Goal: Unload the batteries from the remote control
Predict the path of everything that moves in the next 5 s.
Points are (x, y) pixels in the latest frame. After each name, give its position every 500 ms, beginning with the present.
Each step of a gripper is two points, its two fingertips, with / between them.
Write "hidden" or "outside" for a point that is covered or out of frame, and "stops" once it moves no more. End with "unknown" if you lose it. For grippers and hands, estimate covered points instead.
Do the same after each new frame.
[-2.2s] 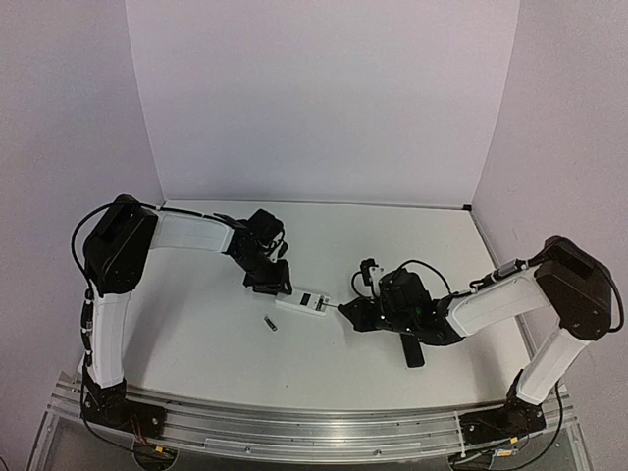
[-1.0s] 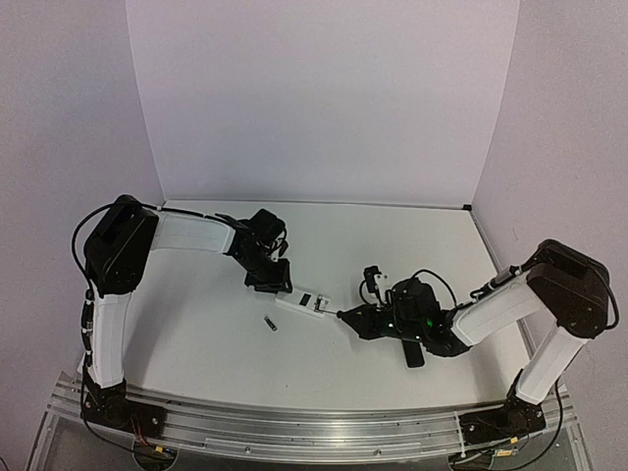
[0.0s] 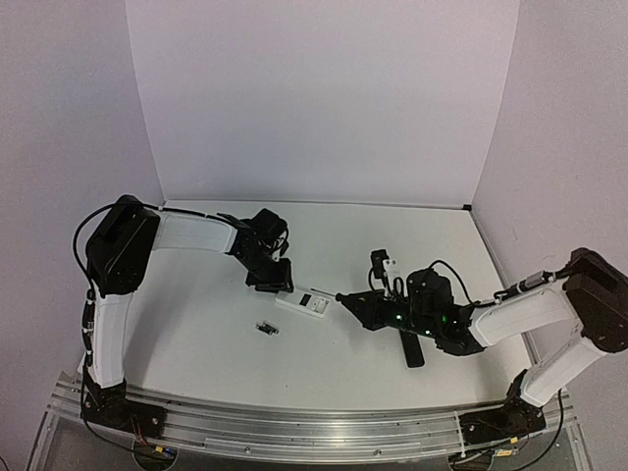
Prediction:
screwdriver with black and yellow handle: (346, 299) (387, 297) (432, 300) (451, 317) (452, 329) stops
robot's left gripper: (279, 293)/(292, 293) (276, 291)/(304, 292) (266, 285)/(302, 283) (272, 302)/(307, 298) (271, 301)/(306, 297) (266, 298)/(301, 293) (254, 285)/(288, 279) (248, 283)/(282, 277) (246, 288)/(280, 281) stops
robot's right gripper: (345, 299)/(348, 298) (381, 295)/(385, 295) (430, 294)/(434, 294) (448, 308)/(452, 310) (446, 328)/(457, 335) (421, 306)/(447, 306) (386, 296)/(399, 275) (380, 299)/(387, 279) (380, 301)/(387, 283) (377, 300)/(382, 284) (379, 298)/(382, 286)

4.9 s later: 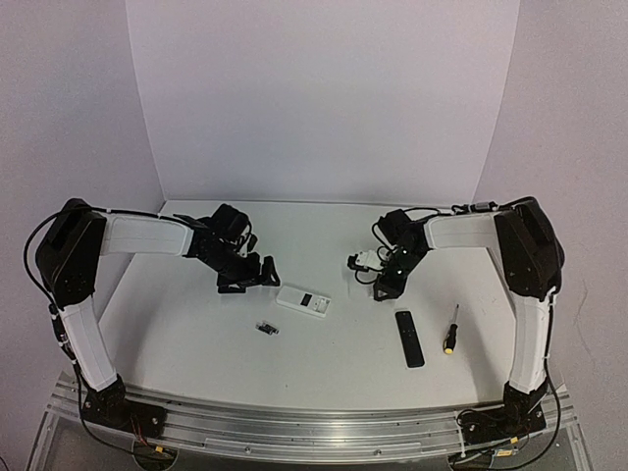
white battery cover: (378, 290) (378, 290) (378, 290) (377, 288) (378, 284) (374, 292) (357, 310) (342, 312) (327, 301) (320, 300) (323, 304)
robot's left gripper: (245, 290)/(278, 283) (250, 291)/(282, 284) (250, 291)/(282, 284) (250, 293)/(283, 287) (250, 293)/(282, 287) (251, 293)/(283, 287) (255, 294)/(284, 289) (266, 296)/(287, 290) (270, 294)/(288, 290) stops
robot's right gripper: (378, 299)/(383, 285) (379, 296)/(381, 289) (379, 298)/(384, 284) (379, 290)/(387, 275) (382, 293)/(391, 280) (384, 293)/(391, 283) (366, 315)/(371, 303) (345, 317)/(349, 305) (325, 300)/(331, 288) (323, 308)/(329, 296) (326, 312)/(332, 301)

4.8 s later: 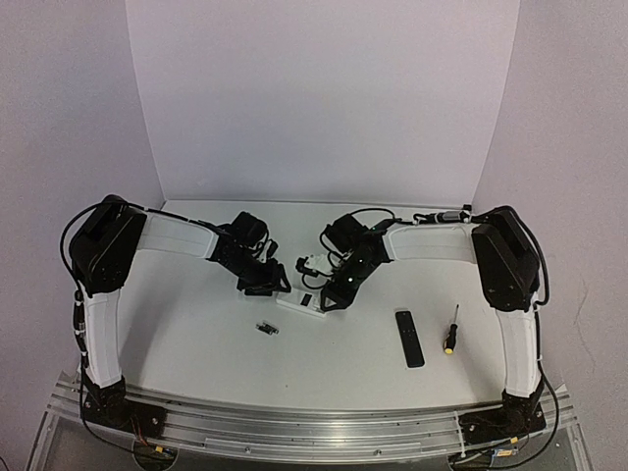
robot's left gripper: (271, 293)/(289, 290) (272, 292)/(290, 289) (276, 295)/(294, 293) (276, 296)/(294, 294) (270, 290)/(288, 288) (280, 284)/(296, 282) (282, 289)/(294, 288) stops

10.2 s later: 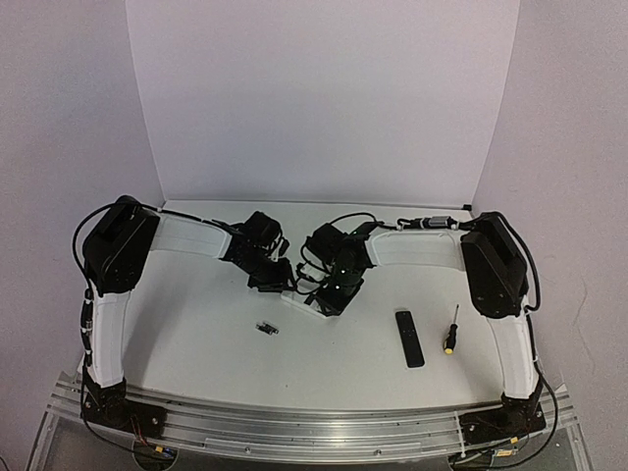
robot's right gripper: (326, 313)/(335, 302) (326, 314)/(335, 303) (325, 314)/(334, 304) (325, 317)/(335, 307) (326, 314)/(336, 303) (324, 314)/(334, 304) (324, 313)/(334, 303) (325, 313)/(335, 302) (322, 315)/(338, 299) (319, 315)/(337, 299) (324, 292)/(351, 288)

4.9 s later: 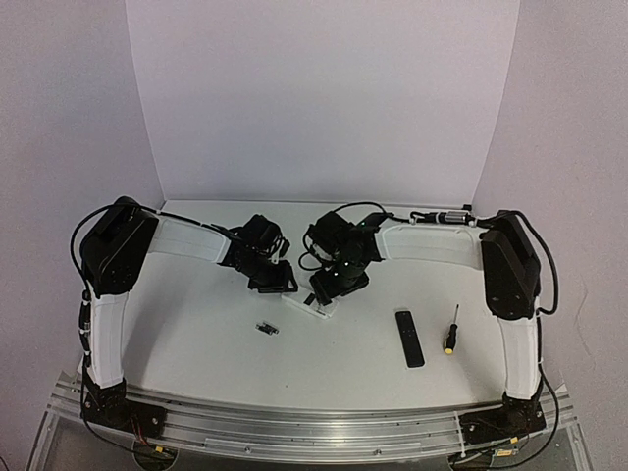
robot's right gripper: (319, 300)/(343, 289) (329, 301)/(351, 305) (333, 290)/(350, 296) (333, 295)/(347, 301) (333, 298)/(340, 302) (335, 299)/(338, 300) (335, 300)/(338, 301) (335, 300)/(337, 300) (336, 301)/(337, 302) (330, 303)/(336, 307) (327, 305)/(335, 309)

